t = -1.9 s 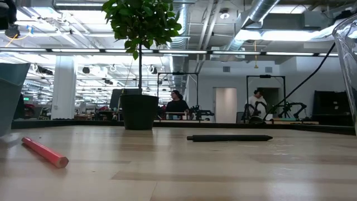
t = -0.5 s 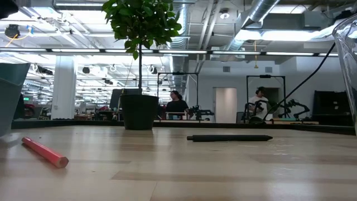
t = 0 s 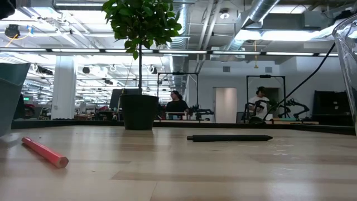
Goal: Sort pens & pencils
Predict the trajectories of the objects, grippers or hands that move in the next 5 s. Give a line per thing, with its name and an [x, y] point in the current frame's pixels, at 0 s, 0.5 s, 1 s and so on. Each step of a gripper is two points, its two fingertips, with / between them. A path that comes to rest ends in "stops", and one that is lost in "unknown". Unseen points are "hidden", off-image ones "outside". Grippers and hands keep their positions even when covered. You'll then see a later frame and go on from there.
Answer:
robot's left gripper: outside outside outside outside outside outside outside outside [133, 9]/[131, 4] [132, 11]/[130, 6] [135, 2]/outside
robot's right gripper: outside outside outside outside outside/[234, 0] [231, 31]/[225, 35] [236, 51]/[229, 57] [247, 69]/[241, 75] [250, 106]/[244, 107] [248, 116]/[239, 114] [256, 112]/[247, 112]

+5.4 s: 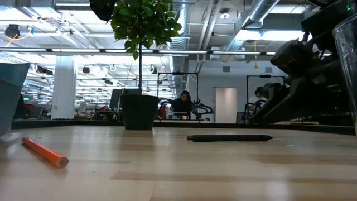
robot's right gripper: [264, 120]/[254, 119] [265, 122]/[254, 121] [256, 139]/[247, 137] [254, 141]/[245, 140] [253, 142]/[244, 140] [254, 145]/[246, 143] [250, 144]/[248, 144] stops

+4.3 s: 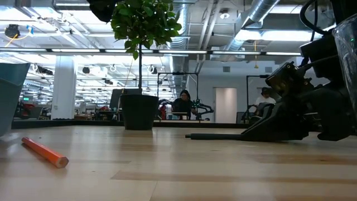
black pen: [228, 137] [228, 137] [228, 137] [228, 137] [225, 130] [225, 115] [234, 64] [241, 22] hidden hidden hidden
robot's left gripper: outside outside outside outside outside outside outside outside [132, 4]/outside stops
robot's right gripper: [249, 143]/[247, 143] [249, 143]/[247, 143] [249, 143]/[247, 143] [249, 142]/[247, 141] [245, 137]/[243, 137] [240, 119]/[238, 119] [245, 65]/[243, 67] [255, 13]/[253, 17] outside outside outside

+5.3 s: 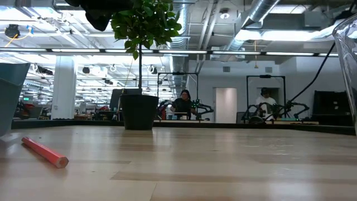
robot's left gripper: [133, 4]/outside [133, 4]/outside [133, 4]/outside [133, 4]/outside [133, 4]/outside [134, 7]/[133, 2] [127, 11]/[124, 6] [101, 40]/[95, 34] [98, 49]/[91, 41] [76, 86]/[66, 77] [53, 88]/[41, 79]
robot's right gripper: outside outside outside outside outside outside [279, 23]/[274, 31] [253, 34]/[251, 40] [248, 36]/[246, 42] [248, 40]/[246, 46] [248, 41]/[247, 47]

